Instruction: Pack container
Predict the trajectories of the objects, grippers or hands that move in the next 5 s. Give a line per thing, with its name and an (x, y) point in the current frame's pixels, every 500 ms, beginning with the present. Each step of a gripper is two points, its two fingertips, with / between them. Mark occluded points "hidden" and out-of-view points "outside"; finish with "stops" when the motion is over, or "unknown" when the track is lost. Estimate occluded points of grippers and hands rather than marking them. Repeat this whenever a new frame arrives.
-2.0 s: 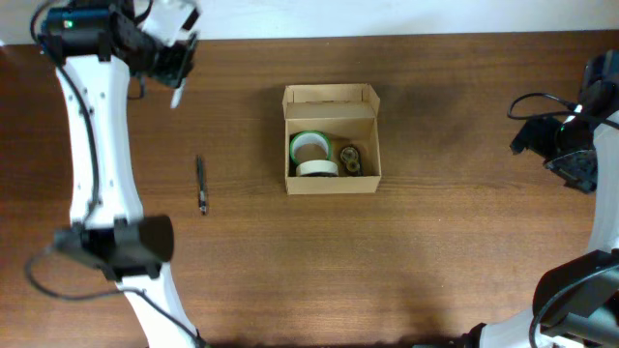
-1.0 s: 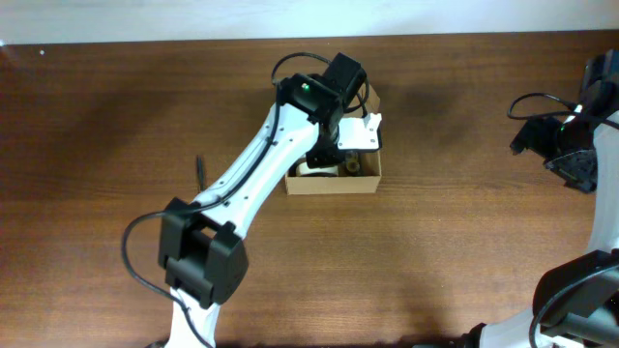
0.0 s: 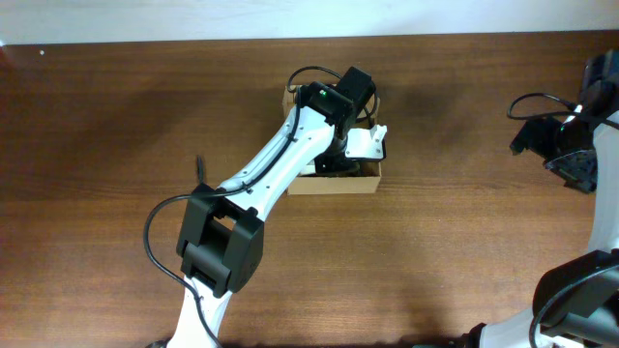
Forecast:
black pen: (201, 185) (201, 185) (201, 185) (201, 185) (201, 185) (194, 160) (187, 136) (183, 121) hidden (327, 151) (327, 164)
robot's left gripper: (335, 162)/(335, 163) (334, 148)/(339, 176) (280, 67)/(303, 107) (129, 142)/(171, 148) (178, 181)/(203, 181) (195, 182)/(216, 182) (205, 181)/(205, 181) (220, 86)/(221, 86) (336, 131)/(336, 132) (341, 148)/(341, 149) (340, 161)/(340, 162)

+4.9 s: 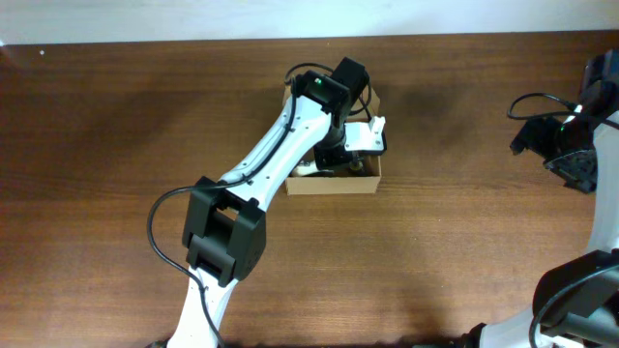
black pen: (327, 165) (327, 159) hidden hidden (325, 151) (325, 151) (325, 151) (325, 151) (325, 151) (325, 149) hidden
cardboard box with lid: (332, 140) (332, 140) (332, 140) (332, 140) (332, 140) (332, 140) (332, 140) (332, 140) (332, 140) (338, 118) (336, 133)
robot's left gripper: (339, 163)/(339, 163) (342, 158)/(342, 159) (342, 146)/(342, 146) (335, 139)/(336, 145) (325, 120)/(336, 149) (119, 20)/(167, 38) (162, 102)/(179, 101) (231, 105)/(231, 105) (284, 124)/(284, 124) (302, 78)/(302, 78) (304, 70)/(304, 70)
robot's right gripper: (517, 153)/(563, 182) (517, 153)/(563, 182) (517, 153)/(563, 182) (517, 153)/(563, 182) (517, 153)/(563, 182) (517, 153)/(563, 182) (513, 117)/(525, 125) (436, 115)/(436, 115) (378, 117)/(378, 117) (377, 84)/(377, 84) (377, 77)/(377, 77)

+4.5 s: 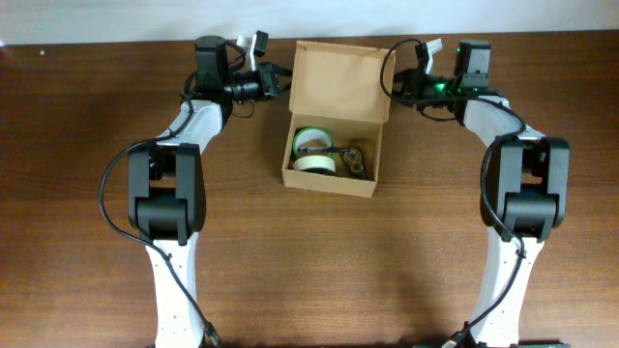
cardboard box with lid: (338, 118) (336, 133) (334, 149) (333, 155) stops
robot's left gripper: (302, 78)/(302, 78) (304, 70)/(304, 70) (294, 87)/(294, 87) (291, 129)/(291, 129) (299, 151)/(299, 151) (291, 161)/(291, 161) (249, 89)/(264, 93) (108, 97)/(157, 98) (123, 207)/(184, 205) (133, 220)/(190, 218) (133, 220)/(190, 218)
robot's right gripper: (377, 84)/(377, 84) (377, 77)/(377, 77) (352, 92)/(352, 92) (357, 135)/(357, 135) (362, 166)/(362, 166) (364, 177)/(364, 177) (415, 119)/(415, 119) (516, 131)/(517, 131) (507, 267)/(567, 268) (513, 261)/(585, 265) (518, 260)/(592, 266)

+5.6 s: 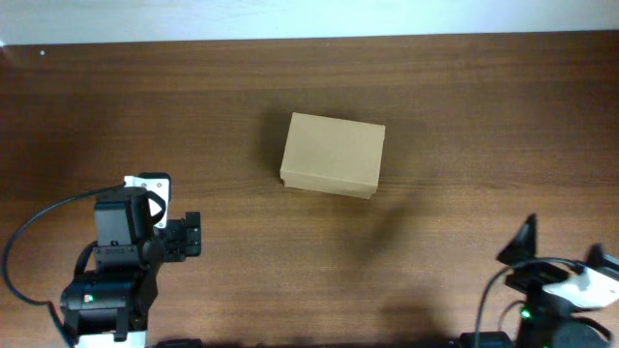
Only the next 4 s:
robot's left gripper: (132, 220)/(190, 218) (132, 220)/(190, 218) (132, 220)/(190, 218) (132, 220)/(190, 218) (118, 203)/(180, 196) (134, 215)/(190, 206) (139, 220)/(194, 212) stops
robot's right gripper: (536, 217)/(597, 243) (494, 217)/(541, 241) (486, 222)/(531, 245) stops

